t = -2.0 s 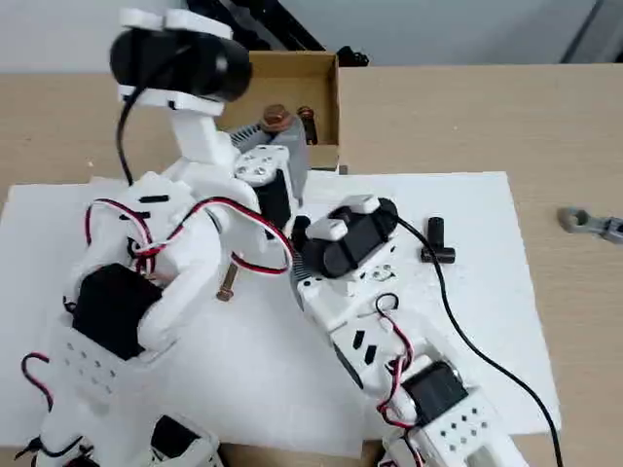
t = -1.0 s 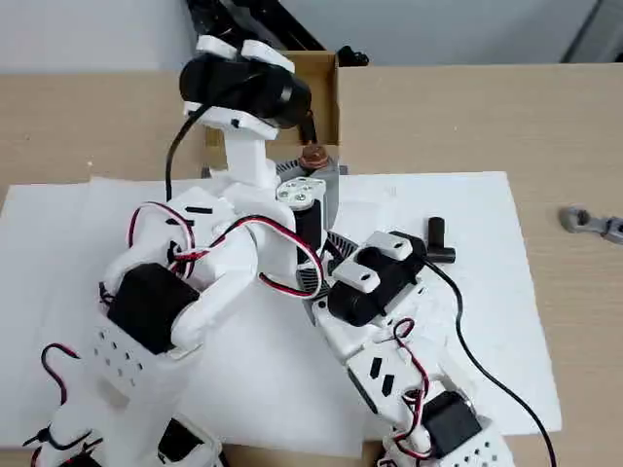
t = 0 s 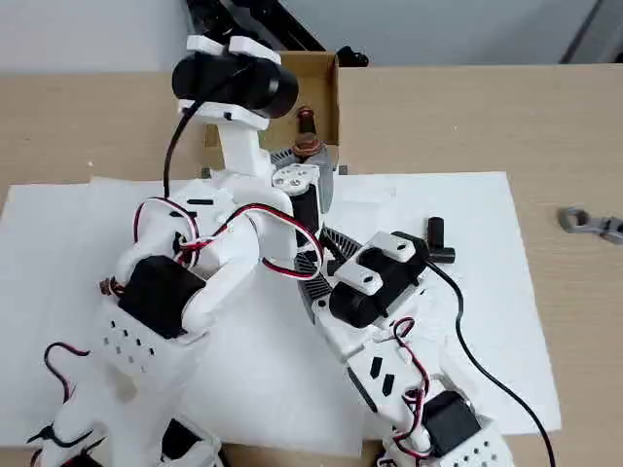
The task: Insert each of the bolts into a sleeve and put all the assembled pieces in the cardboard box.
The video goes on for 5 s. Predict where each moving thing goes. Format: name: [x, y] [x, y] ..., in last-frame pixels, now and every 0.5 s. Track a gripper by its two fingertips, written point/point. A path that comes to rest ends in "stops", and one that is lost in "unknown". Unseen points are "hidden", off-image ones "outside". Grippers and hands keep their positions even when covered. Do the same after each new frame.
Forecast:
copper flange bolt: [309, 161] [308, 160] [308, 168] [321, 176] [325, 193] [329, 209] [330, 210] [331, 168] [325, 83] hidden [287, 112]
black sleeve: [315, 239] [315, 239] [317, 239] [328, 237] hidden hidden hidden hidden [320, 90] [300, 72] hidden
left gripper: [297, 154]/[322, 151] [296, 154]/[321, 151] [297, 166]/[321, 163] [312, 180]/[337, 179] [315, 187]/[352, 189] [319, 195]/[367, 199] [322, 190]/[374, 199] [273, 169]/[319, 172] [147, 173]/[165, 171] [124, 198]/[142, 196] [126, 215]/[144, 213]
right gripper: [302, 246]/[324, 230] [301, 246]/[324, 229] [304, 247]/[326, 228] [315, 249]/[340, 228] [316, 248]/[341, 228] [317, 247]/[341, 228] [318, 241]/[342, 223] [320, 191]/[344, 179] [304, 85]/[330, 78] [283, 80]/[308, 76] [281, 102]/[310, 97]

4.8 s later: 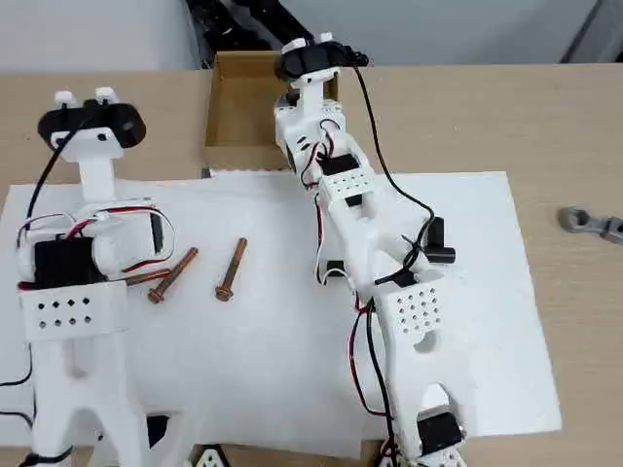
copper flange bolt: [290, 110] [281, 115] [293, 118] [305, 122] stops
black sleeve: hidden [274, 127] [284, 130] [297, 134] stops
copper flange bolt: [134, 280] [134, 280] [134, 280] [134, 280] [135, 276] [138, 267] [148, 262] [149, 262] [149, 261] [149, 260] [107, 218]
left gripper: [128, 211]/[146, 209] [123, 220]/[142, 218] [121, 249]/[150, 249] [101, 271]/[143, 263] [95, 282]/[131, 262] [95, 275]/[122, 255] [107, 259]/[135, 231] [127, 273]/[148, 249] [132, 276]/[152, 254] [131, 266]/[147, 251] [93, 214]/[106, 202]
right gripper: [280, 100]/[305, 96] [282, 105]/[317, 98] [304, 103]/[333, 98] [331, 137]/[354, 131] [345, 173]/[367, 168] [348, 191]/[368, 186] [348, 191]/[368, 186] [348, 198]/[368, 194] [348, 198]/[368, 194] [348, 198]/[368, 194] [340, 214]/[362, 208]

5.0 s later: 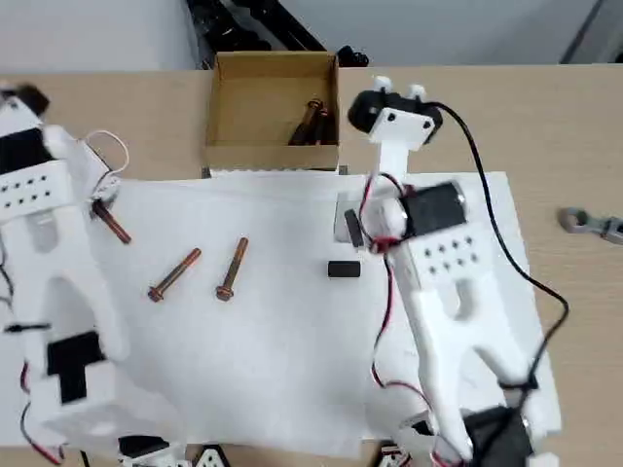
copper flange bolt: [107, 218] [83, 232] [77, 236] [76, 238] [71, 238] [74, 245] [72, 244] [72, 244] [65, 228] [78, 186] [172, 150]
black sleeve: [344, 269] hidden hidden [344, 269] [344, 269] [344, 269] hidden [339, 272] hidden hidden [353, 227]
left gripper: [93, 214]/[106, 202] [72, 223]/[88, 217] [67, 234]/[86, 229] [66, 245]/[88, 240] [60, 248]/[84, 243] [63, 254]/[88, 247] [61, 252]/[86, 245] [61, 252]/[86, 245] [55, 236]/[79, 229] [68, 193]/[93, 187] [161, 155]/[186, 152]
right gripper: [340, 214]/[362, 208] [315, 263]/[345, 248] [323, 272]/[343, 248] [339, 270]/[346, 238] [338, 271]/[344, 239] [343, 293]/[346, 253] [344, 288]/[346, 256] [339, 278]/[342, 259] [339, 242]/[353, 226] [349, 214]/[375, 203] [336, 232]/[367, 223]

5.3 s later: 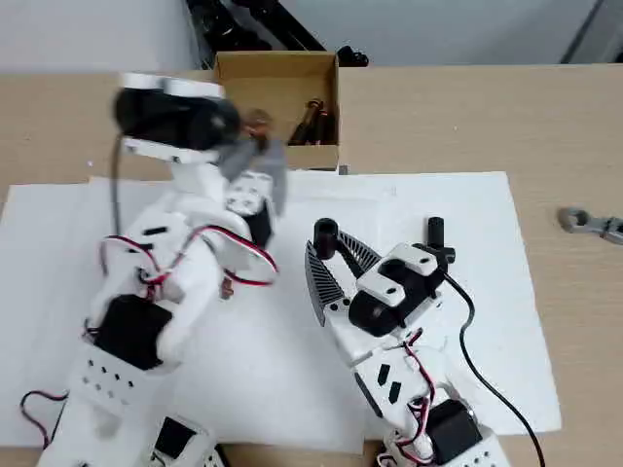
copper flange bolt: [260, 138] [292, 150] [325, 161] [320, 162] [311, 161] [324, 170] [323, 188] [322, 214] [330, 207] [333, 135] [322, 86]
black sleeve: [325, 238] hidden hidden hidden [325, 235] [325, 237] [324, 238] [324, 239] [330, 217] [334, 147] [323, 98]
left gripper: [248, 143]/[274, 143] [281, 152]/[306, 154] [314, 161]/[338, 165] [310, 161]/[334, 165] [301, 159]/[325, 163] [314, 167]/[338, 173] [314, 185]/[337, 190] [304, 207]/[338, 216] [254, 204]/[290, 214] [157, 195]/[171, 195] [102, 224]/[116, 224]
right gripper: [310, 243]/[339, 232] [310, 243]/[339, 232] [310, 243]/[339, 232] [310, 242]/[339, 230] [309, 240]/[339, 228] [309, 241]/[338, 229] [309, 243]/[338, 231] [310, 243]/[339, 231] [316, 218]/[346, 207] [318, 145]/[347, 137] [309, 95]/[334, 88]

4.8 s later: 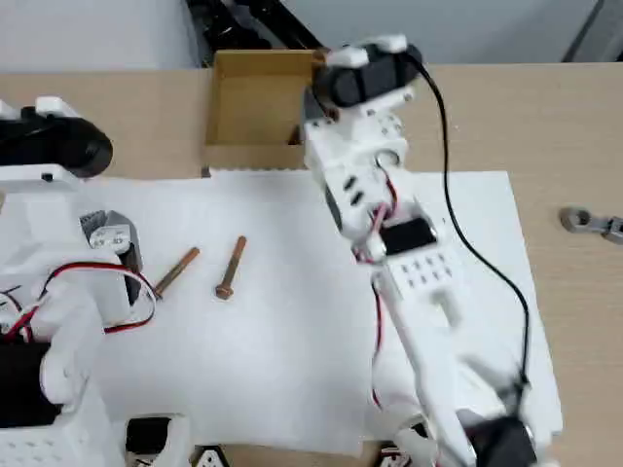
black sleeve: [300, 134] [300, 134] [300, 134] [303, 125] stops
copper flange bolt: [324, 81] [320, 93] [315, 105] [274, 120] [244, 120] [232, 121] [222, 122] stops
black sleeve: [325, 95] [320, 101] [315, 107] [272, 133] [244, 132] [231, 133] [221, 133] stops
copper flange bolt: [173, 275] [173, 275] [173, 275] [173, 275] [173, 275] [173, 275] [173, 275] [172, 274] [168, 266] [156, 245] [158, 269]
left gripper: [99, 213]/[113, 213] [107, 240]/[122, 240] [115, 267]/[130, 267] [147, 266]/[171, 267] [154, 270]/[187, 281] [153, 270]/[181, 284] [153, 271]/[176, 286] [158, 277]/[175, 289] [153, 269]/[163, 282] [136, 241]/[140, 255] [143, 260]/[140, 275]
right gripper: [310, 91]/[336, 84] [307, 101]/[332, 95] [305, 112]/[328, 106] [306, 89]/[339, 89] [324, 79]/[350, 77] [339, 106]/[362, 103] [351, 130]/[371, 126] [355, 138]/[374, 133] [355, 139]/[375, 134] [354, 147]/[374, 142] [360, 171]/[379, 167]

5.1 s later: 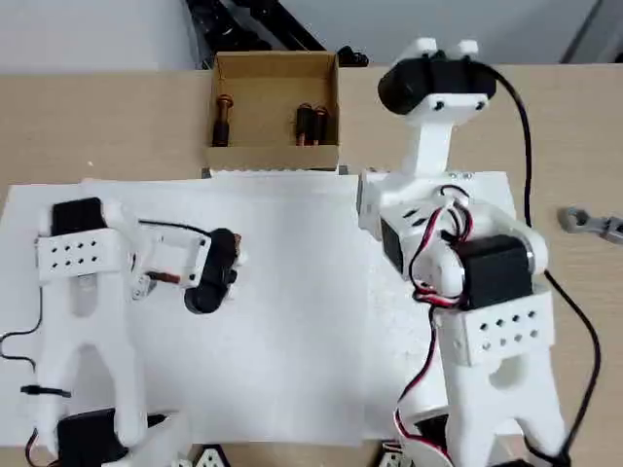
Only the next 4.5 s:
copper flange bolt: [159, 276] [175, 296] [177, 296] [179, 297] [181, 298] [172, 283] [164, 269] [135, 191] [114, 219] [111, 229]
copper flange bolt: [227, 267] hidden hidden [227, 267] [227, 267] [216, 268] [204, 269] stops
left gripper: [145, 267]/[141, 281] [153, 282]/[151, 315] [146, 276]/[175, 281] [146, 283]/[193, 268] [159, 310]/[200, 286] [155, 287]/[184, 272] [152, 263]/[169, 259] [126, 198]/[148, 196] [104, 224]/[128, 222] [100, 228]/[124, 223]
right gripper: [362, 177]/[381, 172] [395, 170]/[413, 167] [398, 182]/[412, 179] [398, 193]/[410, 189] [393, 201]/[406, 197] [393, 202]/[406, 198] [393, 203]/[406, 199] [400, 200]/[414, 198] [416, 189]/[437, 189] [422, 211]/[452, 212]

